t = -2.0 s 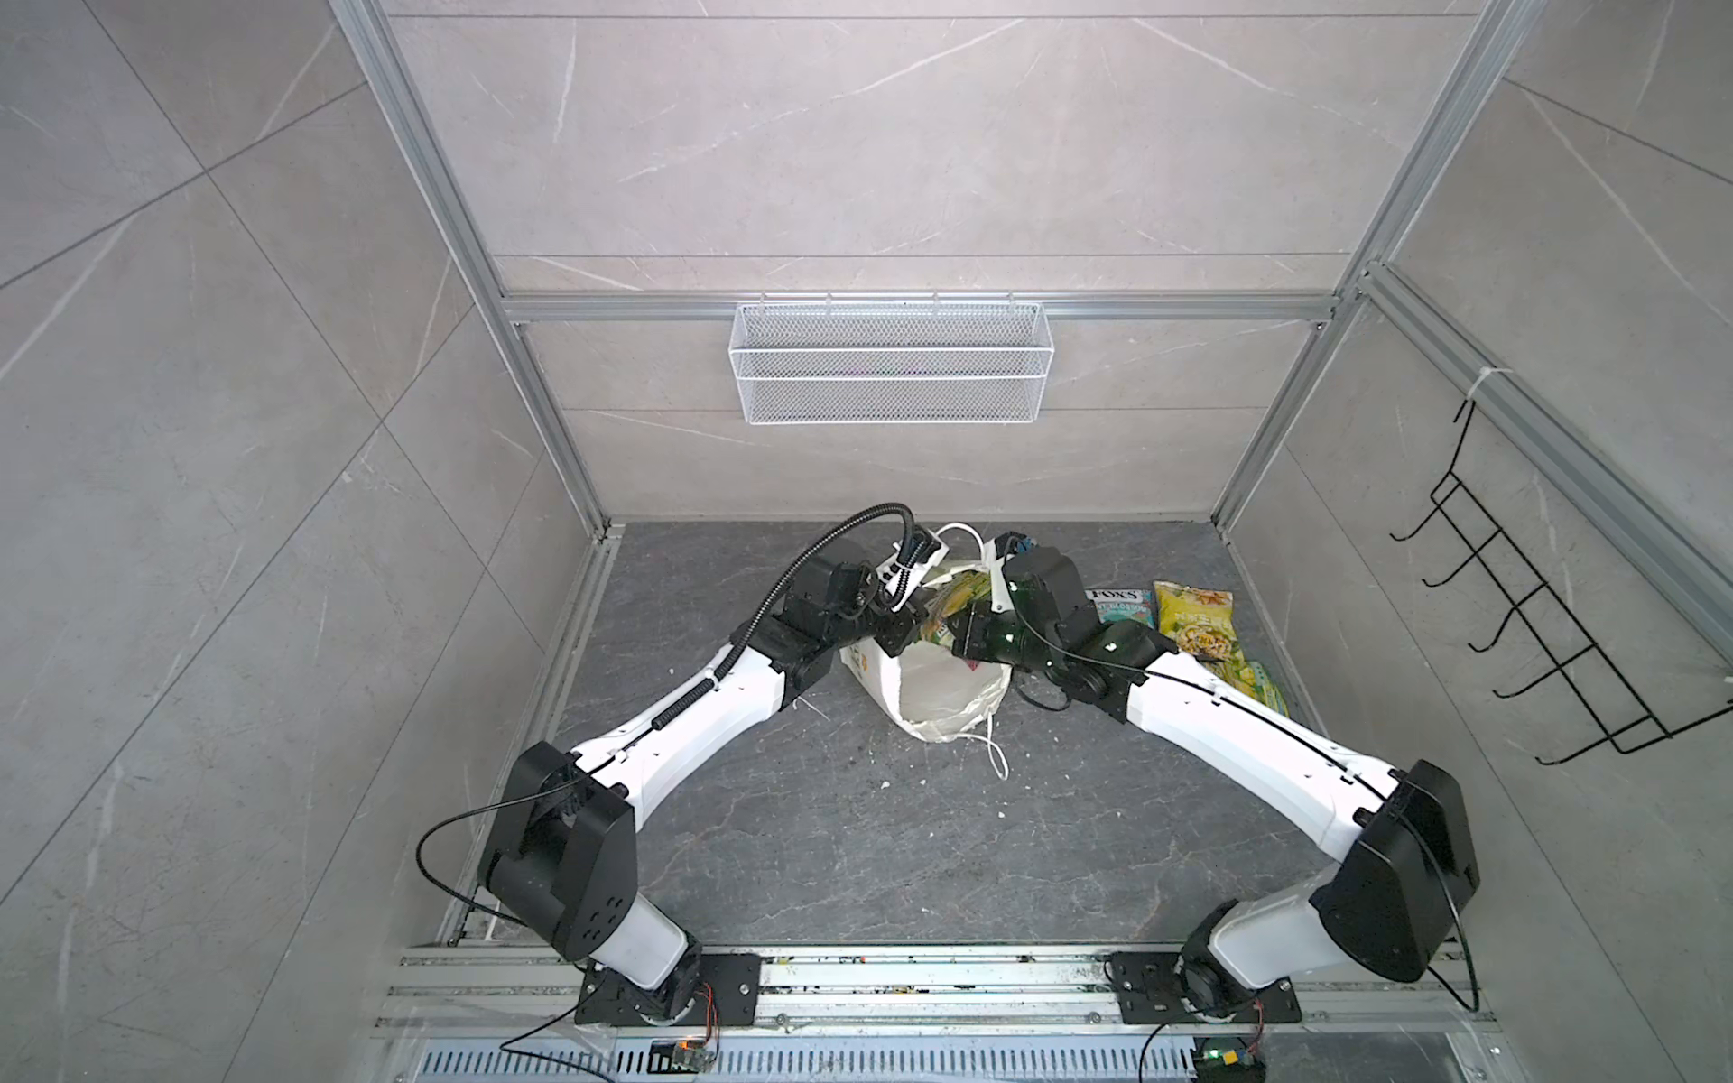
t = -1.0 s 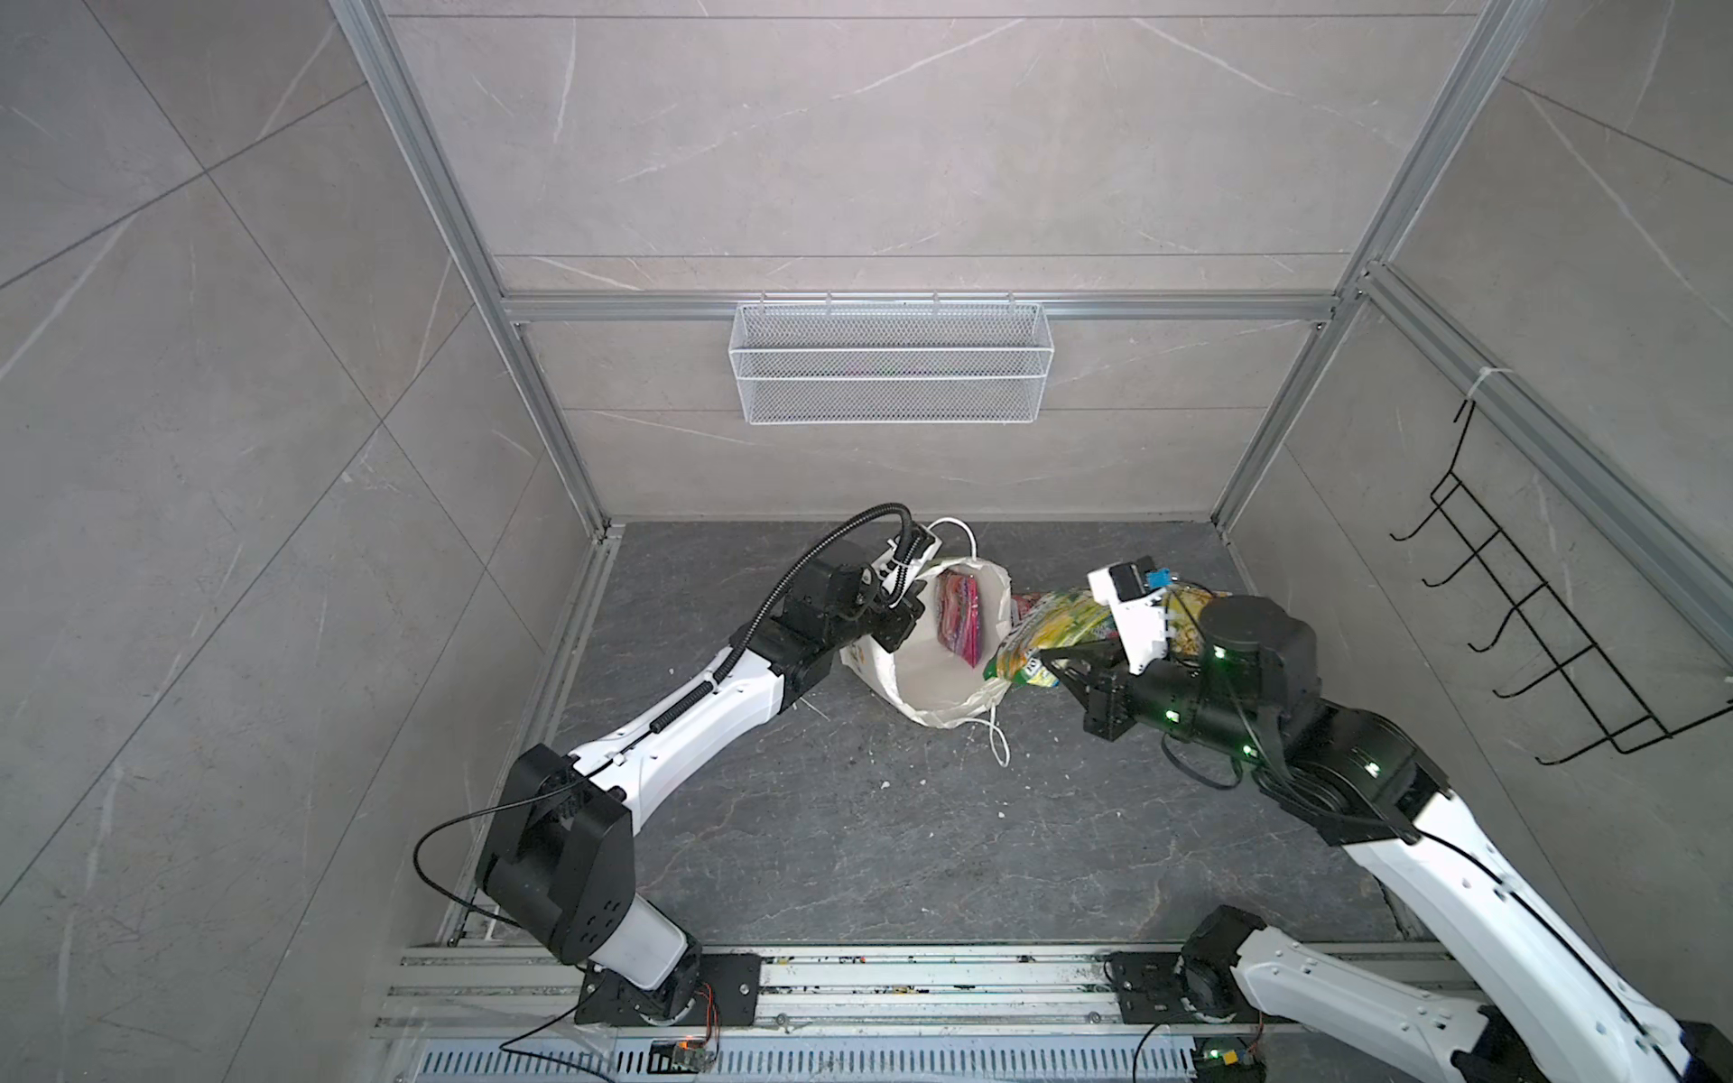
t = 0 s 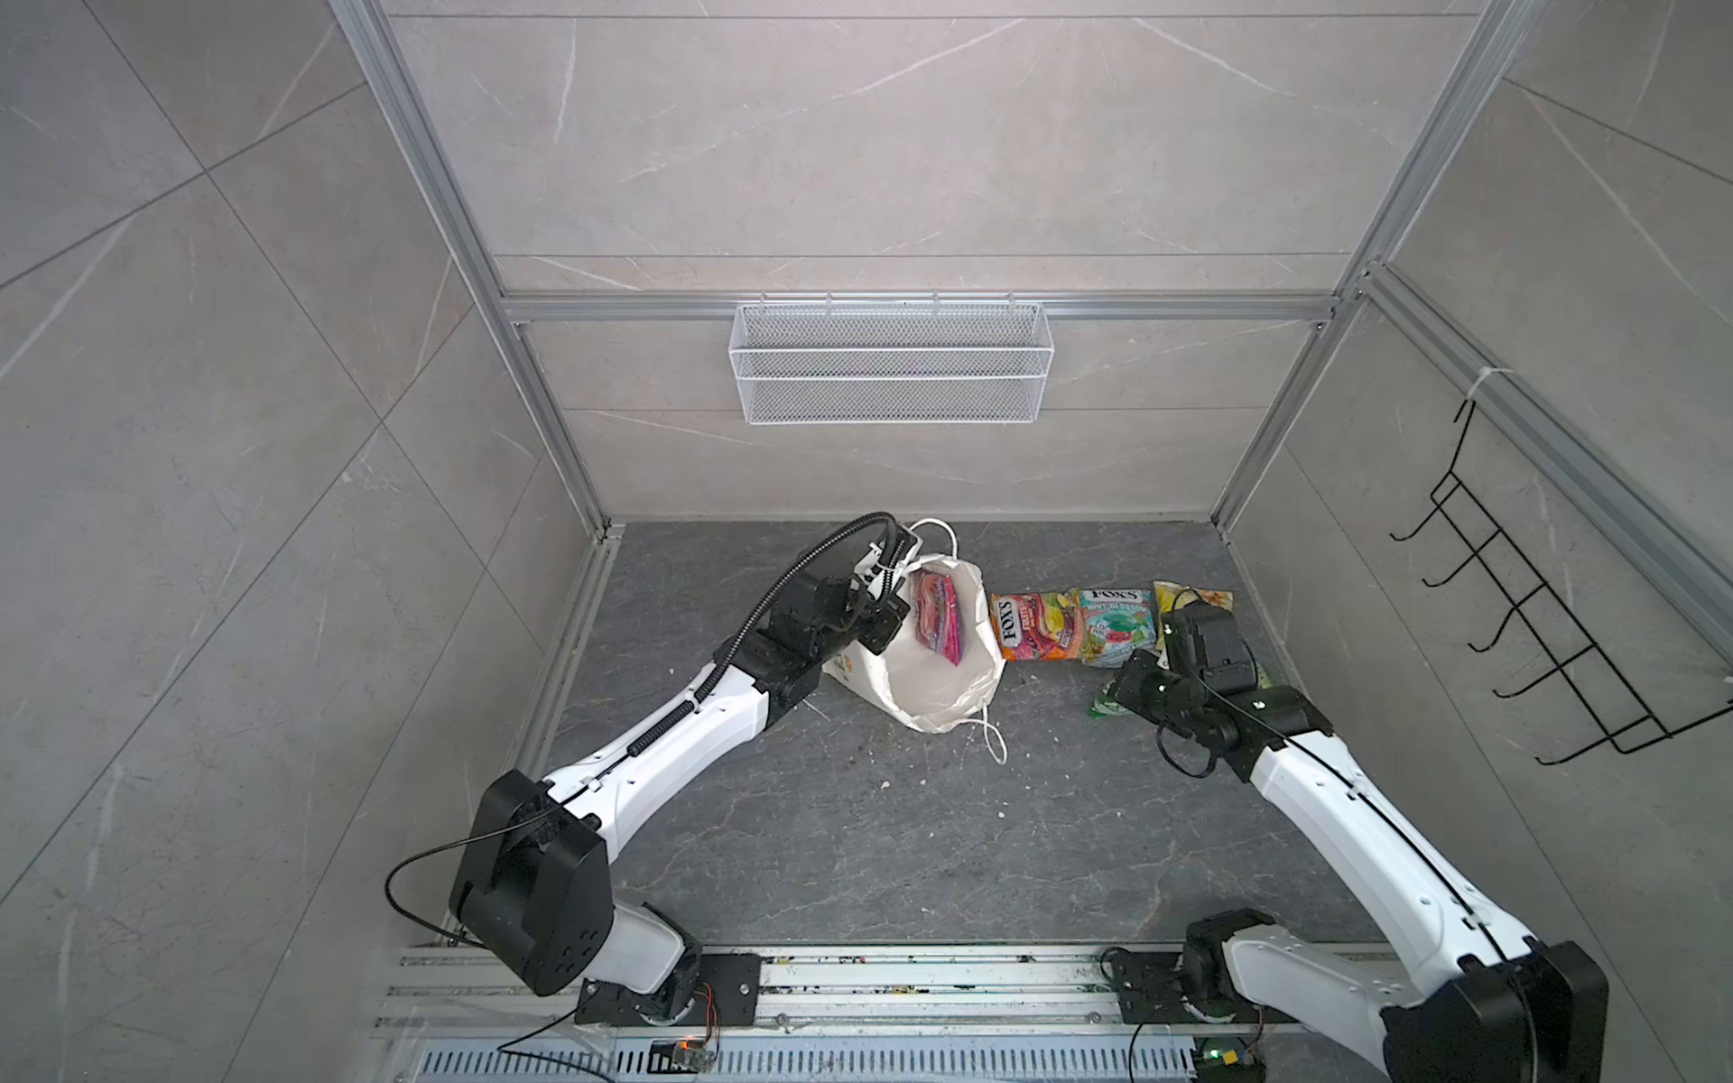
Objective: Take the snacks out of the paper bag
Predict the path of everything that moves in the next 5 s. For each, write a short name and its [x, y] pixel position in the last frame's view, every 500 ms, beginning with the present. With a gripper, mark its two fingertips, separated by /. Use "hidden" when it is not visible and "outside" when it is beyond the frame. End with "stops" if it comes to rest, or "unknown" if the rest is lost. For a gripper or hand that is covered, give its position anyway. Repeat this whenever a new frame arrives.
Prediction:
right gripper: [1113, 685]/[1118, 693] [1111, 694]/[1117, 703] [1116, 715]/[1121, 723] [1118, 730]/[1123, 738] [1115, 725]/[1120, 733] [1100, 710]/[1106, 721] [1085, 695]/[1090, 709] [1070, 682]/[1075, 701] [1078, 694]/[1081, 710] [1066, 688]/[1074, 706] [1007, 651]/[1026, 673]

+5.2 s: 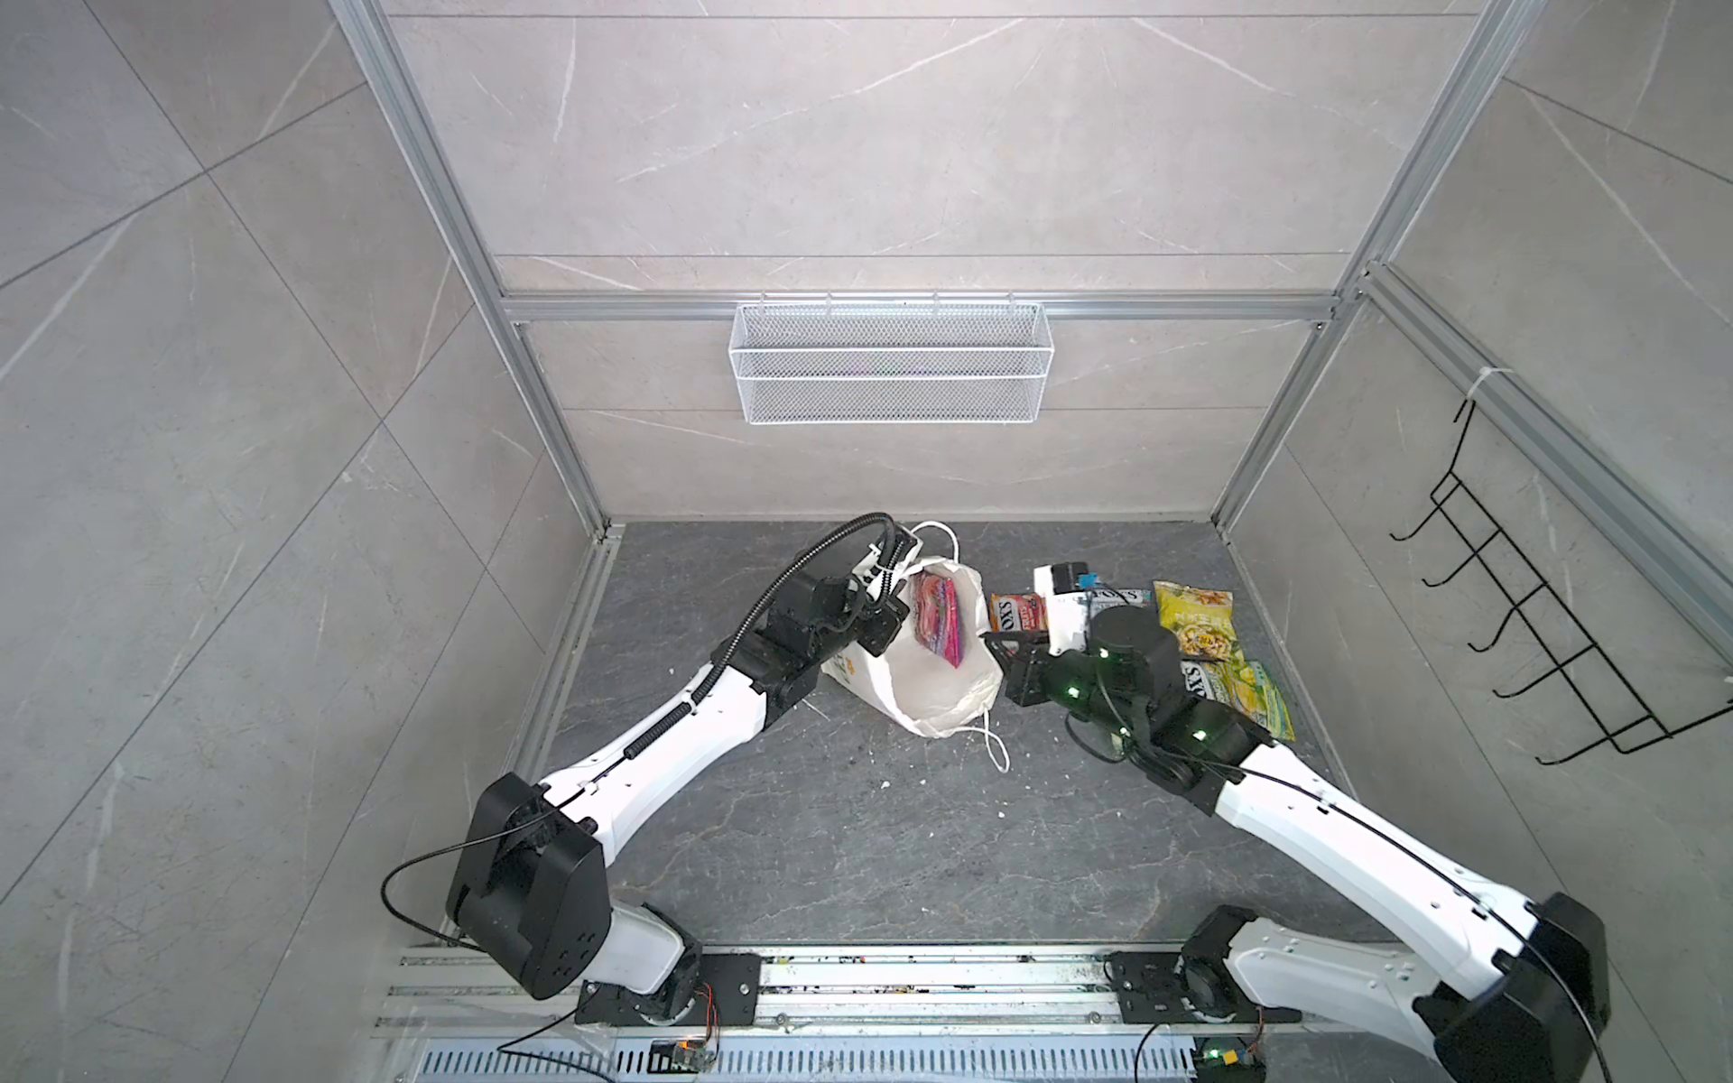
right gripper: [983, 636]/[1007, 661] [942, 640]/[964, 656] [935, 633]/[957, 646] [932, 626]/[954, 640] [936, 649]/[960, 654] [933, 648]/[956, 649] [929, 639]/[950, 639] [918, 628]/[938, 625] [920, 626]/[933, 626] [933, 628]/[941, 629] [949, 629]/[957, 632]

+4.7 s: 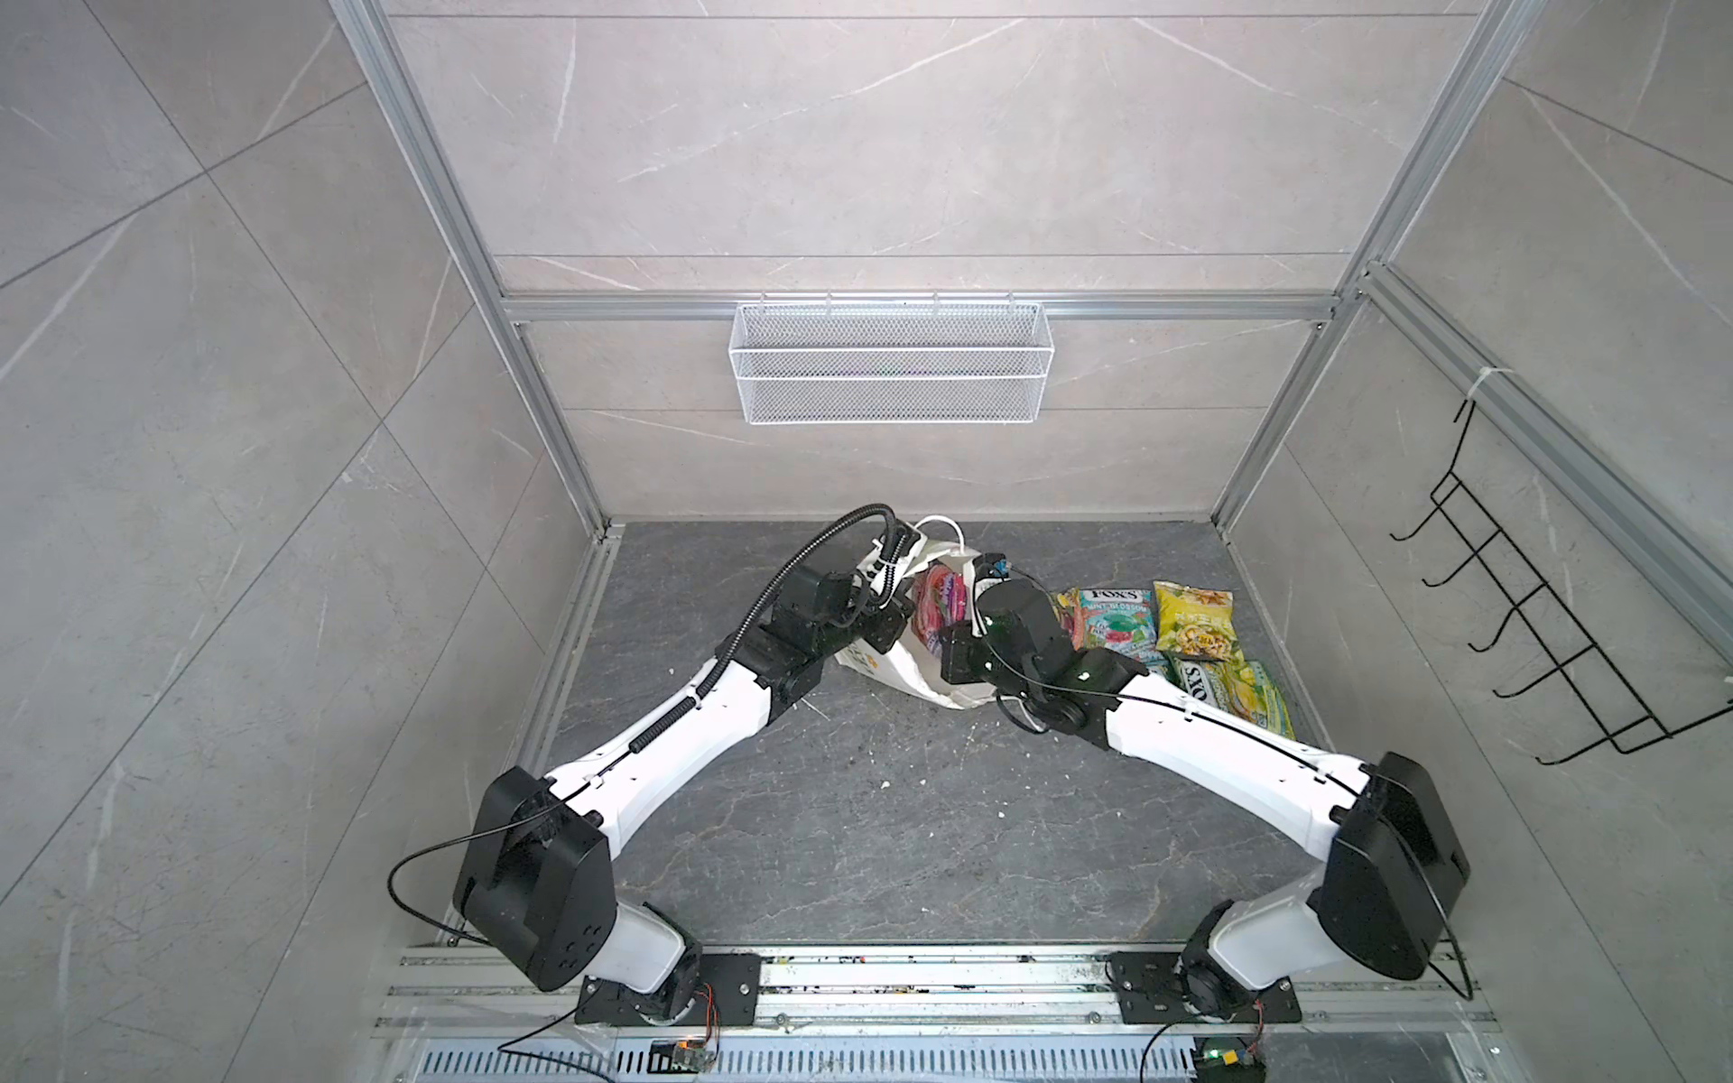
white paper bag: [913, 631] [908, 617] [891, 601] [850, 580] [835, 584] stops
purple-pink candy packet: [942, 606] [946, 598] [961, 558] [1003, 519] [1019, 530] [1028, 546] [1017, 571] [996, 653] [1007, 712] [1036, 717] [1053, 717]
left gripper: [904, 598]/[913, 604] [898, 578]/[906, 583] [872, 552]/[880, 558] [798, 544]/[807, 550] [797, 544]/[805, 550] [784, 523]/[791, 569] [764, 612]/[831, 615] [814, 734]/[862, 744] [834, 741]/[878, 755] [839, 736]/[883, 747] [839, 728]/[885, 736]
right gripper: [942, 628]/[950, 631] [954, 630]/[963, 633] [975, 593]/[980, 598] [1004, 561]/[1007, 569] [1017, 565]/[1020, 573] [1025, 572]/[1028, 581] [1012, 593]/[1015, 601] [998, 669]/[1003, 678] [1023, 717]/[1028, 726] [1054, 717]/[1060, 725] [1067, 711]/[1079, 719]

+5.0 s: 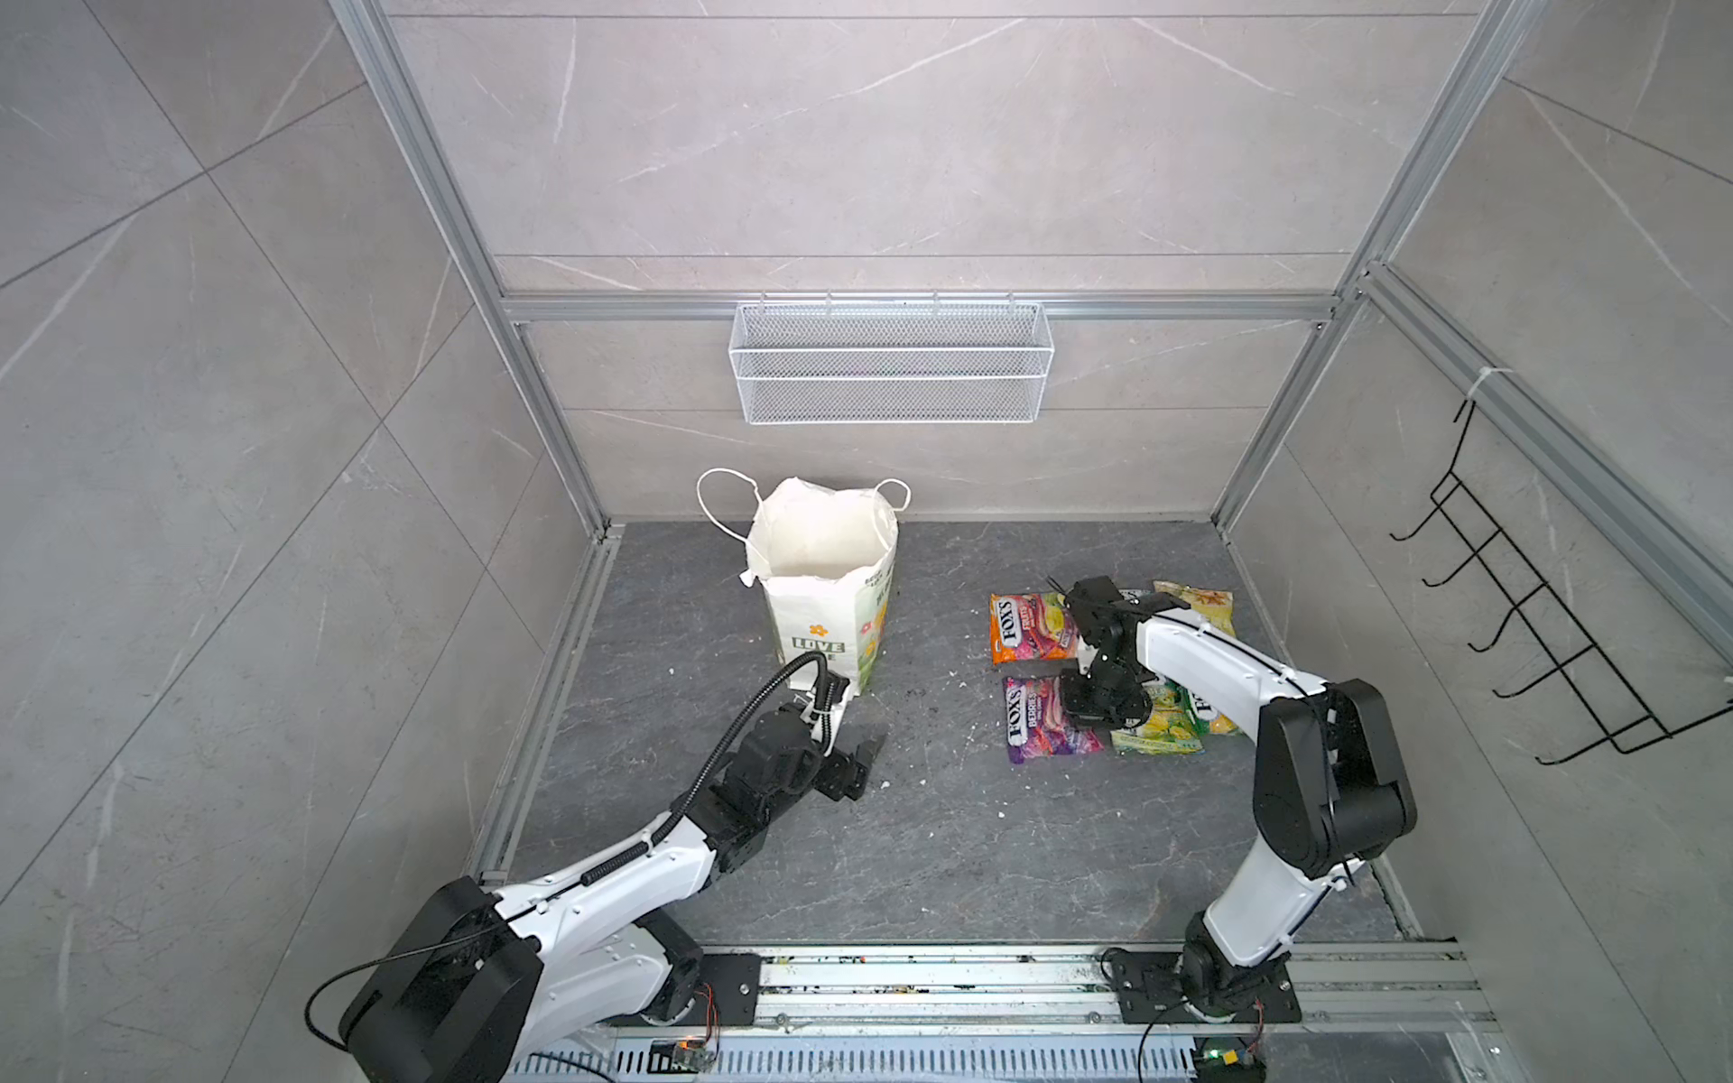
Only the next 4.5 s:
left gripper: [839, 728]/[885, 736] [839, 723]/[885, 731] [837, 717]/[883, 726] [834, 715]/[880, 723] [831, 710]/[878, 718] [818, 703]/[870, 711] [679, 661]/[774, 682] [611, 716]/[713, 707] [615, 708]/[715, 696] [625, 696]/[721, 682]
right gripper: [1067, 712]/[1078, 720] [1072, 693]/[1091, 704] [1002, 726]/[1026, 734] [1021, 742]/[1045, 750] [1021, 736]/[1045, 744] [1021, 717]/[1045, 727] [1058, 654]/[1085, 680] [1094, 685]/[1137, 682] stops

